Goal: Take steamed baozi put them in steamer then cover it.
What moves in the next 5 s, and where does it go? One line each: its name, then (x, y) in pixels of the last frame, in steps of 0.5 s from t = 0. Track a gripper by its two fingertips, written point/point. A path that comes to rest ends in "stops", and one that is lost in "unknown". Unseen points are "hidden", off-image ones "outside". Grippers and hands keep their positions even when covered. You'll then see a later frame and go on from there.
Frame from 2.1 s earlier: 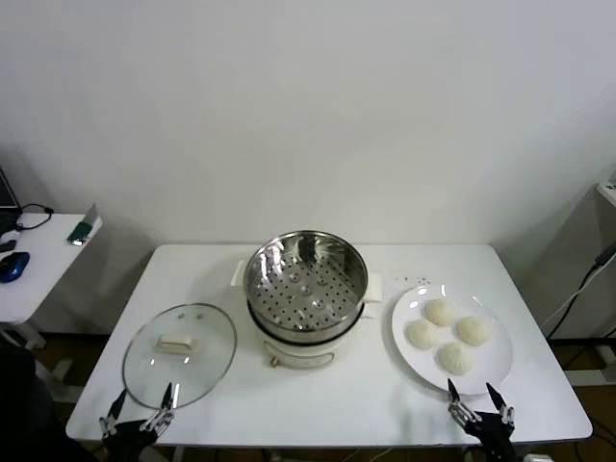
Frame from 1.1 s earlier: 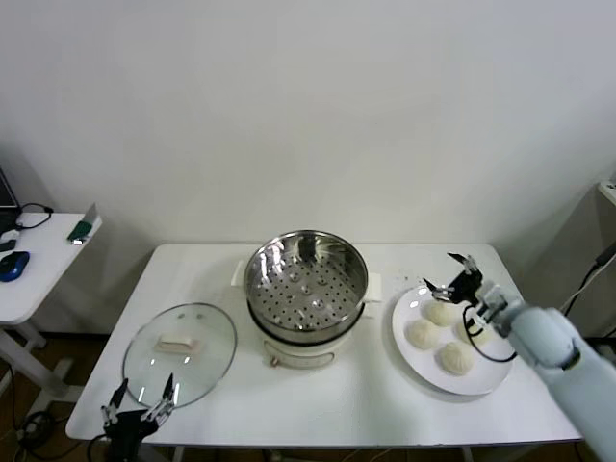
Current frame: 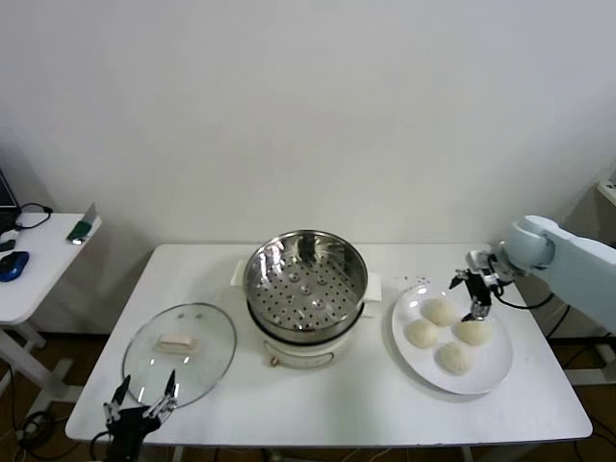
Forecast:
white baozi: (440, 312) (440, 312) (439, 312) (438, 310) (434, 279) (390, 237) (328, 251) (315, 262) (311, 263) stops
robot's right gripper: (450, 292)/(460, 324) (443, 295)/(452, 325) (441, 300)/(448, 326) (440, 297)/(448, 321) (428, 252)/(442, 276) (354, 223)/(381, 242) (308, 249)/(338, 255) (304, 258)/(331, 263) (299, 258)/(325, 263) (302, 240)/(334, 249) (370, 218)/(394, 245)

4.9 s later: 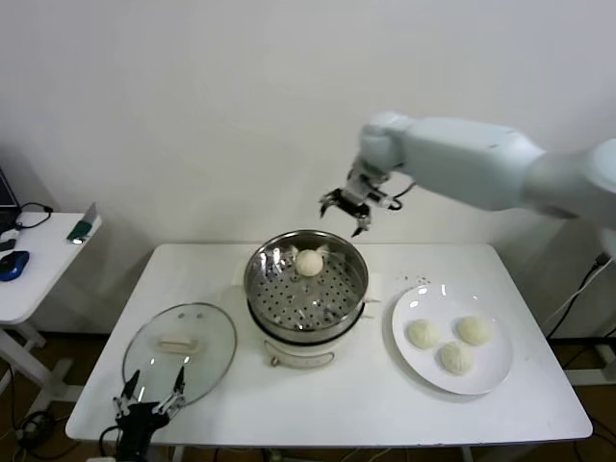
white baozi: (422, 334) (422, 334) (422, 334) (422, 334) (420, 333) (419, 331) (427, 284) (364, 228) (321, 250) (278, 272) (274, 285)
robot's right gripper: (350, 214)/(376, 239) (422, 266)/(437, 299) (436, 306)/(446, 341) (429, 313)/(437, 346) (421, 319)/(428, 348) (424, 322)/(428, 340) (424, 266)/(430, 284) (351, 221)/(357, 241) (291, 248)/(297, 268) (278, 266)/(285, 284) (274, 273)/(281, 295)

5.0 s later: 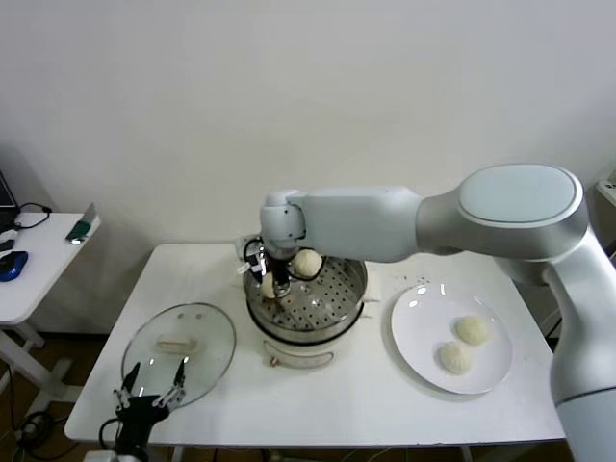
white baozi: (455, 358) (455, 358) (455, 358) (455, 358) (455, 358) (455, 358) (454, 357) (452, 355) (446, 308) (382, 227) (314, 285)
robot's right gripper: (274, 273)/(281, 295) (277, 264)/(288, 296) (338, 245)/(350, 278) (437, 281)/(451, 317) (461, 318)/(475, 355) (459, 331)/(471, 367) (455, 338)/(466, 374) (453, 343)/(461, 370) (442, 291)/(454, 316) (366, 221)/(390, 242) (302, 279)/(332, 289)

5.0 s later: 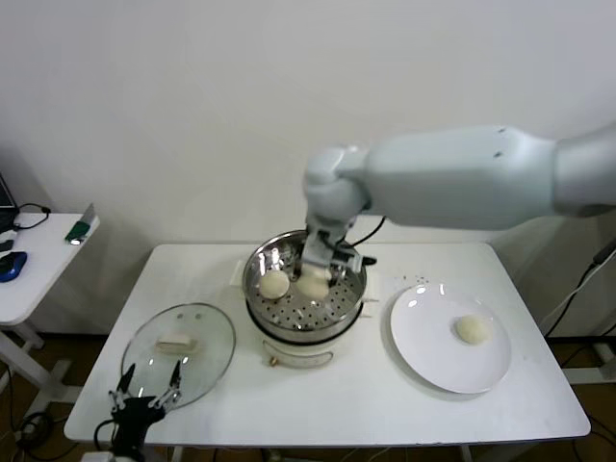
white baozi: (314, 285) (295, 313) stops
white baozi: (472, 330) (472, 330) (472, 330) (472, 330) (472, 330) (472, 330) (471, 330) (470, 328) (468, 310) (432, 262) (369, 247)
robot's right gripper: (302, 279)/(332, 289) (285, 309)/(314, 314) (283, 313)/(315, 318) (299, 271)/(335, 285) (408, 233)/(431, 263) (463, 275)/(478, 307) (472, 306)/(484, 338) (469, 316)/(478, 344) (472, 308)/(477, 325) (438, 249)/(445, 267) (366, 235)/(371, 254)

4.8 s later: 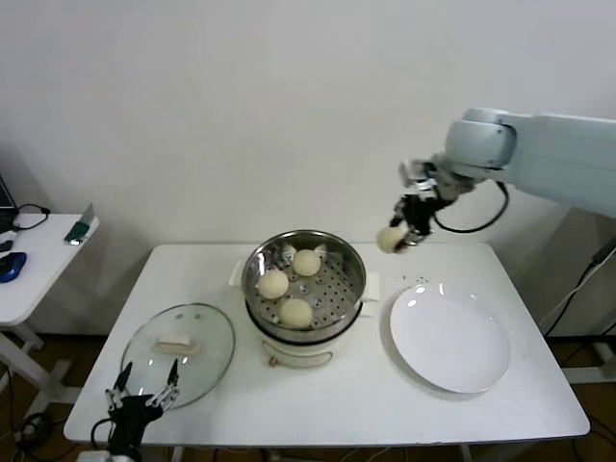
white baozi: (392, 240) (335, 257) (331, 282) (333, 287) stops
robot's left gripper: (130, 362)/(174, 358) (127, 361)/(172, 357) (128, 363)/(172, 359) (128, 363)/(172, 359) (128, 362)/(172, 358) (124, 360)/(168, 354) (118, 344)/(163, 340) (110, 331)/(157, 330) (94, 322)/(144, 326) (114, 327)/(149, 345) (131, 338)/(151, 359)
robot's right gripper: (394, 233)/(399, 253) (339, 250)/(344, 269) (334, 274)/(339, 292) (336, 278)/(341, 299) (330, 263)/(338, 297) (321, 208)/(315, 242) (371, 161)/(344, 185) (455, 200)/(420, 213) (494, 277)/(455, 285) (492, 323)/(452, 328) (482, 345)/(443, 348)

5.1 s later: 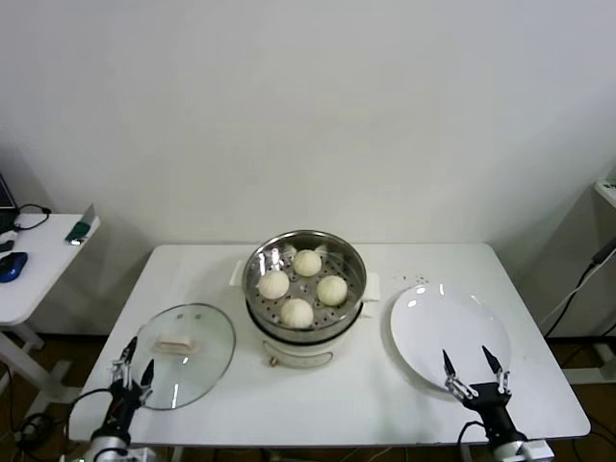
glass lid with cream handle: (179, 356) (179, 356) (179, 356) (178, 355) (180, 355) (172, 343) (174, 322) (191, 294) (227, 280) (275, 275) (314, 270)
robot's left gripper: (134, 338)/(152, 359) (149, 326)/(163, 347) (157, 317)/(171, 338) (162, 320)/(169, 332) (171, 331)/(172, 333) (165, 322)/(166, 324) (146, 297)/(148, 299) (149, 257)/(151, 259) (209, 248)/(210, 251) (268, 239)/(269, 242) (303, 237)/(304, 240)
robot's right gripper: (483, 347)/(443, 350) (485, 352)/(445, 355) (487, 351)/(447, 353) (486, 348)/(445, 351) (484, 345)/(443, 349) (484, 344)/(443, 348) (487, 343)/(445, 347) (485, 341)/(444, 346) (485, 343)/(444, 347) (490, 341)/(449, 345) (498, 341)/(456, 345)

